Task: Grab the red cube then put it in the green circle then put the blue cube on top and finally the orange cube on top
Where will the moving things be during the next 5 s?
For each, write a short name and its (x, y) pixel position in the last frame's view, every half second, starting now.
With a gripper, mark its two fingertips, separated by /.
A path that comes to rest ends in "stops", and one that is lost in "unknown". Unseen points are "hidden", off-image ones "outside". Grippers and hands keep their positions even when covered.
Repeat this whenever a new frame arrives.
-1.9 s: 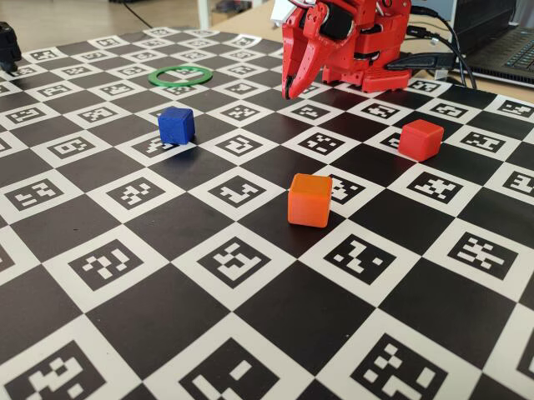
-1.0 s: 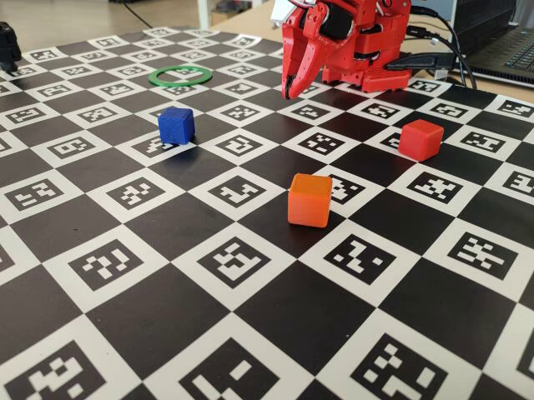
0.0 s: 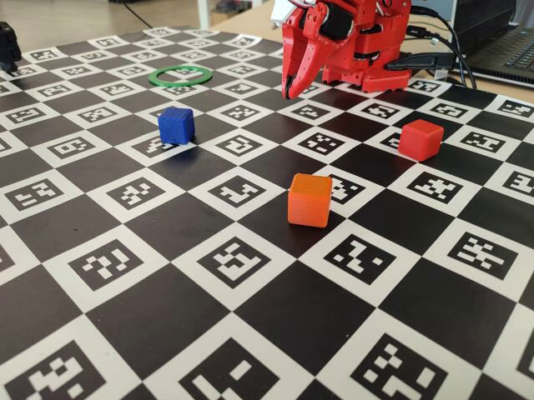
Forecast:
red robot gripper: (291, 98)/(285, 98) (291, 98)/(285, 98) (293, 97)/(288, 97) (302, 50)/(297, 50) outside outside (496, 53)/(420, 42) (475, 88)/(405, 76) (459, 124)/(395, 108) (455, 142)/(396, 124) (449, 158)/(396, 138)

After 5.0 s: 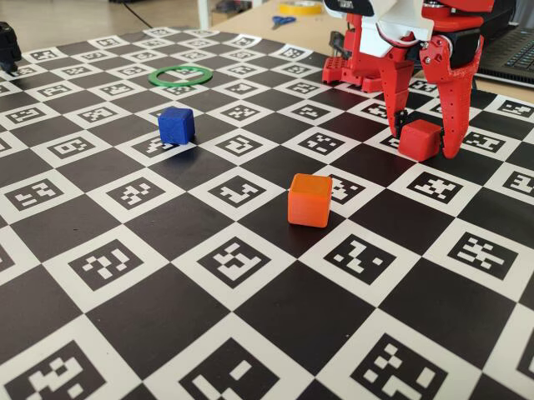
red cube: (421, 140) (415, 138) (412, 138) (385, 83) (357, 29) (284, 17) (212, 6) (182, 12) (181, 32) (180, 50) (180, 60)
red robot gripper: (449, 158)/(396, 138) (435, 157)/(395, 139) (431, 156)/(395, 138) (394, 100)/(373, 87) (357, 45)/(351, 37) (279, 29)/(285, 23) (200, 12)/(218, 9) (168, 19)/(192, 16) (168, 41)/(191, 38) (168, 61)/(190, 57) (167, 71)/(190, 67)

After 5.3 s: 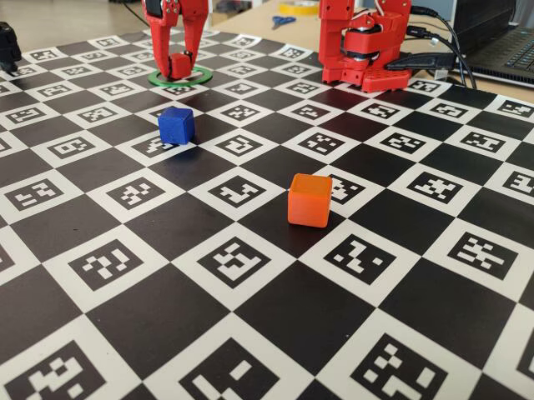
red robot gripper: (166, 78)/(189, 72) (167, 78)/(190, 72) (164, 80)/(195, 74) (156, 71)/(194, 65) (141, 45)/(182, 41) outside outside outside outside (134, 84)/(201, 85) (135, 100)/(201, 102)

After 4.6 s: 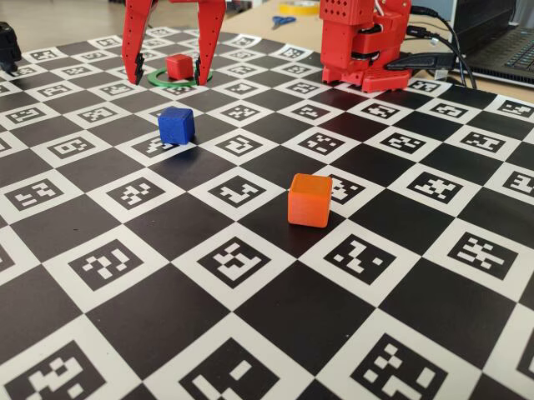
blue cube: (177, 126) (177, 126) (177, 126) (177, 126) (177, 126) (177, 126) (190, 118) (182, 61) (178, 35) (174, 9) (181, 14)
red robot gripper: (134, 84)/(201, 85) (135, 104)/(201, 107) (135, 121)/(200, 126) (140, 131)/(201, 134) (154, 133)/(198, 135) (159, 134)/(198, 135) (171, 128)/(209, 125) (162, 72)/(203, 68) (158, 44)/(195, 40) (155, 16)/(187, 13) (164, 23)/(193, 19)

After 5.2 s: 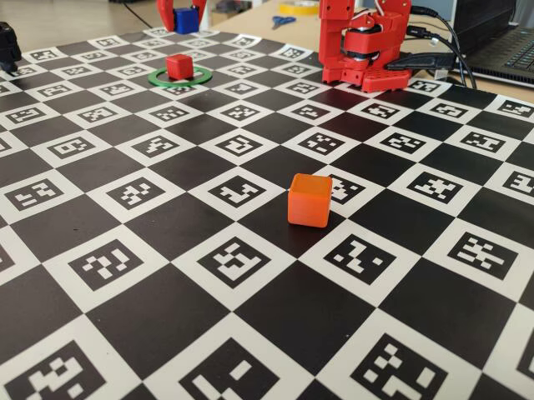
blue cube: (186, 21) (182, 28) (180, 38) (181, 43) stops
red robot gripper: (170, 31)/(198, 28) (166, 38)/(193, 35) (165, 47)/(191, 43) (166, 52)/(192, 47) (161, 53)/(192, 49) (150, 53)/(192, 50) (140, 49)/(193, 49) (135, 31)/(191, 37) outside outside (193, 4)/(279, 12)

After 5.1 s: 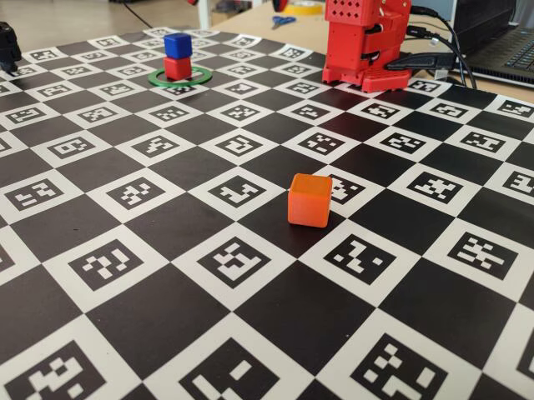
orange cube: (310, 200) (310, 200) (310, 200) (310, 200) (310, 200) (310, 200) (310, 200) (309, 200) (308, 201) (305, 153) (264, 39)
red robot gripper: (193, 4)/(279, 12) (224, 56)/(322, 65) (244, 100)/(352, 114) (269, 143)/(369, 151) (266, 173)/(361, 181) (264, 193)/(352, 200) (268, 204)/(346, 210) (277, 209)/(342, 212) (278, 210)/(335, 210) (275, 166)/(331, 160) (236, 53)/(286, 44)

